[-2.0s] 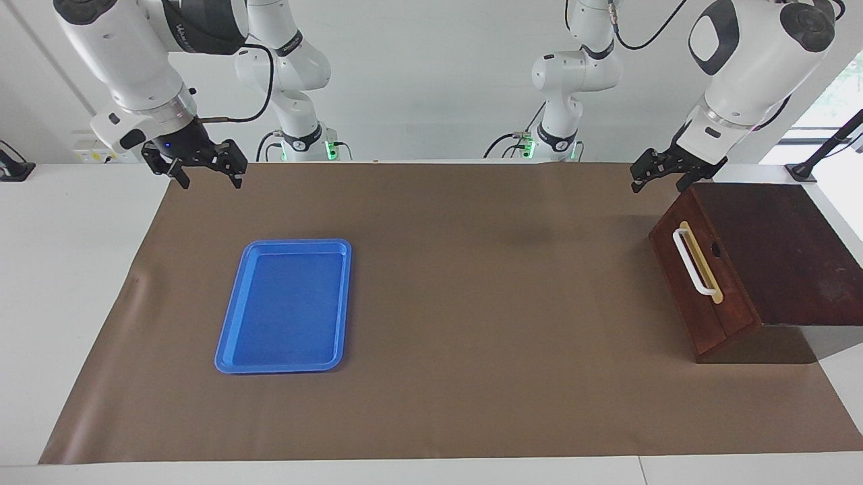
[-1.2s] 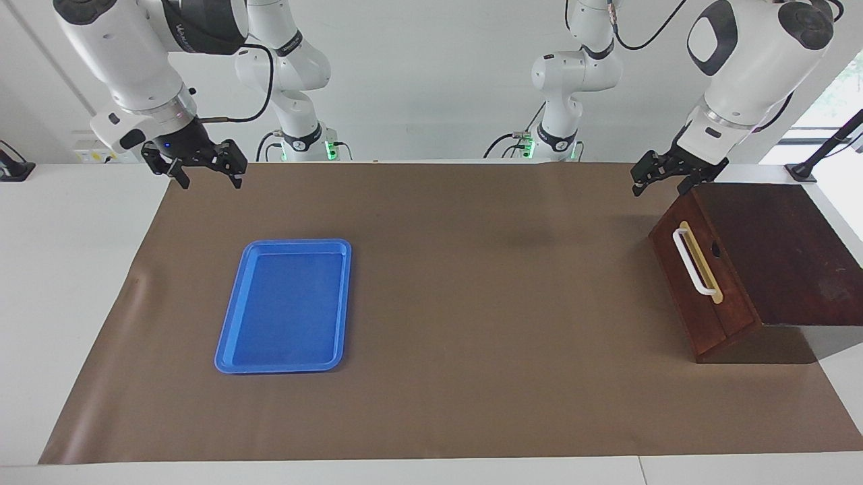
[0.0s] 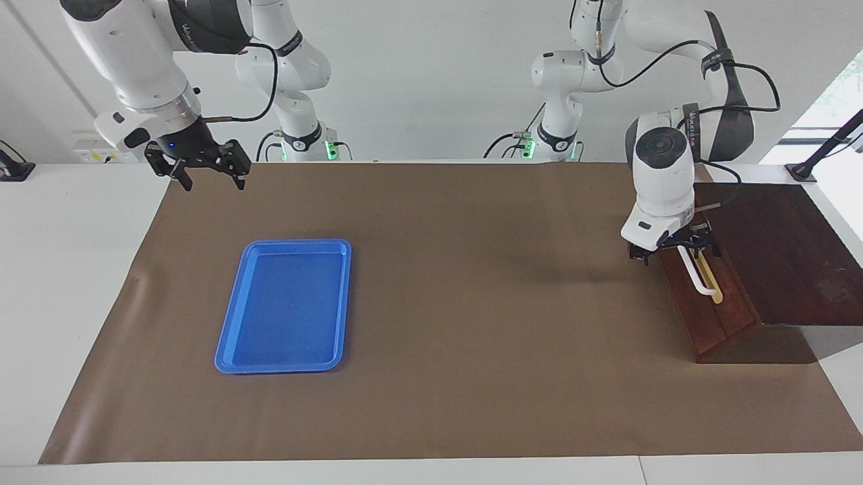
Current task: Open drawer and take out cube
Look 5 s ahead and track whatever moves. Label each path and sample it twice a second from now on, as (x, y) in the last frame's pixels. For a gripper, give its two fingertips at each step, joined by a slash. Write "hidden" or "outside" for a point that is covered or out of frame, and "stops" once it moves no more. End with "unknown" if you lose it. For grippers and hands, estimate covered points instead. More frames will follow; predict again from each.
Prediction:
yellow cube: hidden hidden hidden (698, 259) (684, 259) (676, 260) stops
wooden drawer with white handle: (742, 269) (741, 269) (735, 269) (707, 268) (694, 268) (686, 268) stops
robot's left gripper: (649, 264)/(695, 256) (656, 270)/(700, 263) (644, 282)/(685, 271) (611, 284)/(651, 273) (596, 282)/(636, 271) (587, 281)/(626, 269) (586, 279)/(625, 266) (592, 260)/(630, 242) (695, 256)/(701, 223) (720, 270)/(702, 234) (702, 280)/(682, 245)

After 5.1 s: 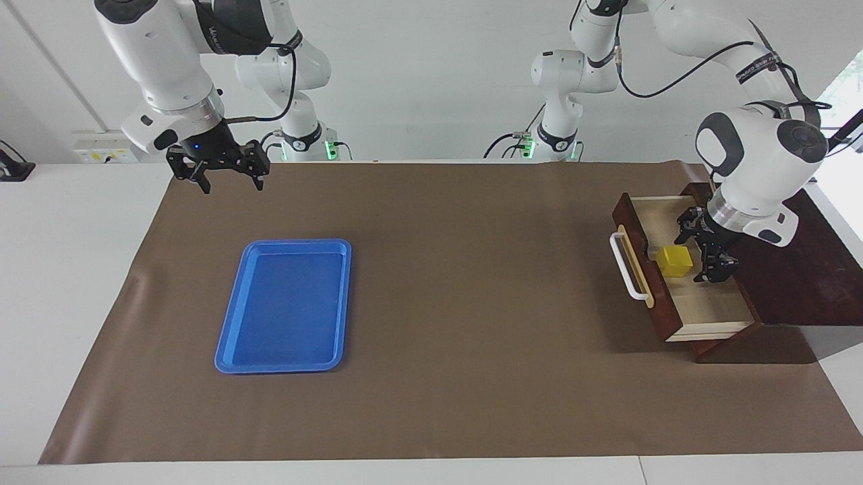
yellow cube: (674, 260) (674, 260) (680, 261) (670, 253) (591, 252) (508, 242) (479, 241) (470, 238) stops
robot's left gripper: (700, 280)/(681, 245) (696, 280)/(678, 247) (696, 275)/(684, 255) (697, 266)/(685, 243) (609, 264)/(596, 242) (525, 254)/(513, 233) (496, 251)/(483, 232) (486, 248)/(474, 229) stops
robot's right gripper: (209, 190)/(258, 187) (205, 190)/(253, 187) (204, 190)/(253, 187) (201, 192)/(250, 190) (213, 192)/(250, 207) (293, 210)/(305, 241) (374, 218)/(377, 255) (415, 218)/(424, 252) (421, 221)/(432, 253) (428, 234)/(438, 269) (443, 238)/(454, 274)

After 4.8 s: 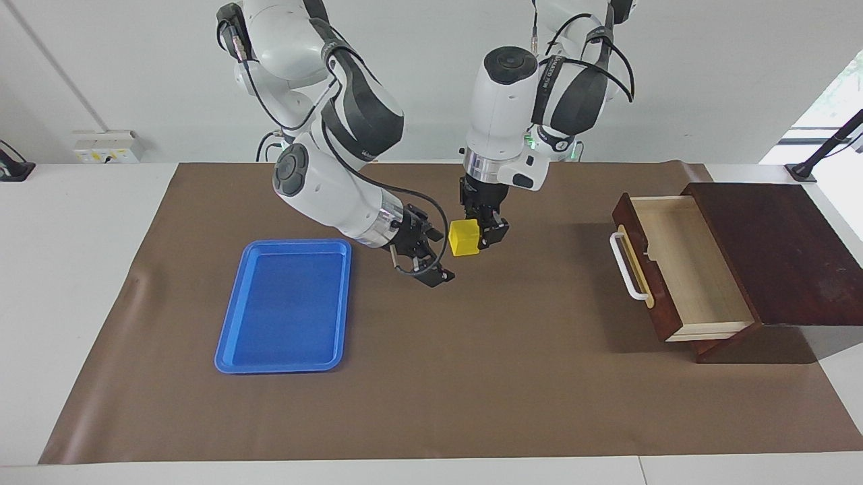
yellow cube: (465, 237) (465, 237) (468, 237) (470, 238) (471, 238) (471, 238) (472, 240) (471, 240) (432, 263) (323, 289) (290, 289)
robot's left gripper: (483, 247)/(470, 228) (483, 247)/(471, 229) (486, 247)/(474, 229) (488, 248)/(476, 230) (488, 249)/(475, 230) (488, 249)/(475, 231) (489, 250)/(476, 232) (487, 250)/(474, 232) (508, 258)/(486, 226) (583, 273)/(560, 239) (636, 280)/(613, 245)
robot's right gripper: (439, 240)/(449, 277) (446, 236)/(457, 272) (453, 232)/(466, 268) (455, 232)/(467, 267) (459, 228)/(472, 264) (462, 227)/(475, 262) (467, 234)/(475, 255) (465, 234)/(473, 255) (430, 257)/(436, 279) (327, 284)/(326, 308) (290, 282)/(287, 304)

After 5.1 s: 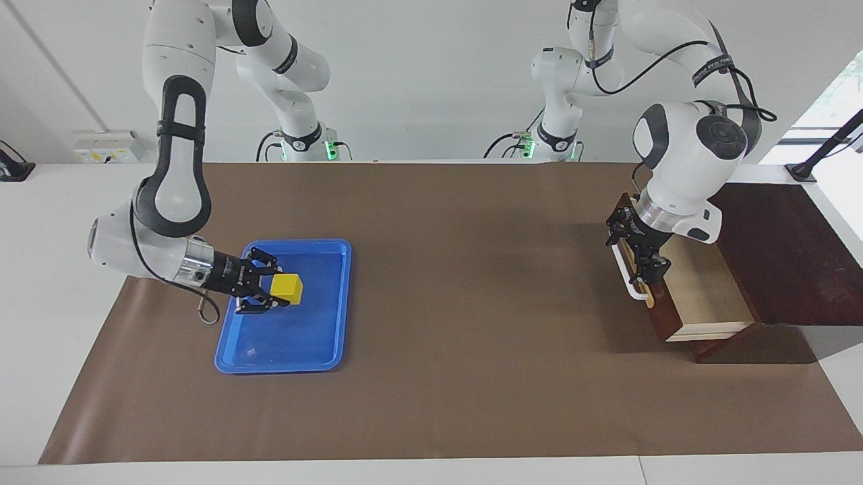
wooden drawer with white handle: (684, 268) (685, 268) (706, 268) (726, 269) (742, 269) stops
robot's left gripper: (634, 281)/(612, 247) (644, 283)/(625, 248) (664, 281)/(646, 246) (706, 277)/(688, 243) (717, 274)/(700, 240) (715, 260)/(703, 225) (666, 223)/(678, 193) (642, 204)/(674, 188) (635, 194)/(674, 186) (629, 190)/(671, 187) (635, 194)/(677, 191)
robot's right gripper: (291, 281)/(288, 303) (298, 285)/(295, 306) (300, 284)/(298, 304) (301, 281)/(299, 301) (291, 274)/(287, 305) (249, 234)/(255, 264) (205, 200)/(231, 219) (200, 176)/(243, 181) (195, 182)/(241, 181) (186, 183)/(233, 183) (187, 182)/(235, 180)

